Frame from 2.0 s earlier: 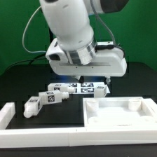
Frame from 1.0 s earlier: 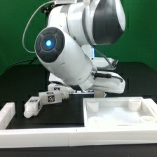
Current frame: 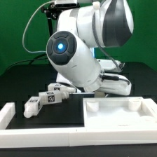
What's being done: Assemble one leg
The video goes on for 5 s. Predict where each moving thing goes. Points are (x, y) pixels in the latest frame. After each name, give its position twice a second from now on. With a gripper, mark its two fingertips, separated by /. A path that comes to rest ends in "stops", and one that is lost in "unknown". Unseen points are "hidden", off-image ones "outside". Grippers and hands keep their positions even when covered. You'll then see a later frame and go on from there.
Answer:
white table leg with tags: (101, 91) (114, 69) (111, 76) (129, 70) (138, 78) (148, 85) (150, 89) (151, 95) (153, 98) (151, 100) (150, 102)
gripper: (98, 90)/(107, 91) (110, 70)/(120, 70) (106, 77)/(117, 76) (121, 67)/(134, 66) (130, 74)/(143, 73) (141, 78)/(154, 76) (145, 84)/outside (143, 88)/(156, 87) (149, 91)/outside (143, 92)/(156, 91) (144, 96)/outside

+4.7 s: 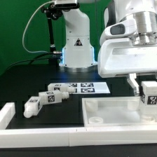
white table leg with tags: (150, 101) (151, 102) (152, 103) (152, 104) (152, 104) (150, 104) (149, 103) (150, 103) stops
gripper: (143, 94)/(156, 93) (145, 96)/outside (138, 97)/outside (139, 92)/outside (134, 97)/outside (143, 96)/outside (141, 96)/(155, 98) (141, 94)/(148, 96) (146, 92)/(152, 95) (141, 90)/outside (139, 97)/outside

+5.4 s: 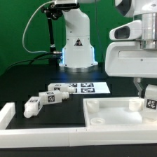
white table leg with tags: (152, 104) (148, 104) (149, 104) (149, 104) (149, 104) (149, 104) (149, 104) (149, 104) (151, 104) (152, 104) (153, 105)
gripper: (147, 98)/outside (146, 98)/(156, 100) (147, 97)/(156, 101) (140, 96)/outside (136, 99)/outside (144, 98)/outside (142, 97)/(153, 100) (140, 96)/(153, 101) (140, 97)/outside (140, 97)/outside (147, 98)/outside

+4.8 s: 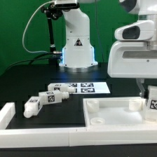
white table leg with tags: (153, 104) (152, 105) (151, 105) (151, 105) stops
gripper: (146, 97)/outside (149, 97)/outside (154, 98)/outside (139, 97)/outside (133, 99)/outside (139, 99)/outside (145, 99)/(153, 103) (148, 99)/(148, 103) (141, 98)/outside (138, 99)/outside (145, 100)/outside

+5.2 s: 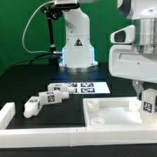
gripper: (146, 101)/outside (151, 100)/(155, 104) (153, 100)/(152, 104) (154, 98)/(152, 105) (156, 81)/outside (150, 85)/outside (137, 89)/outside (137, 100)/outside (145, 100)/outside (145, 100)/(155, 102) (153, 99)/(154, 103)

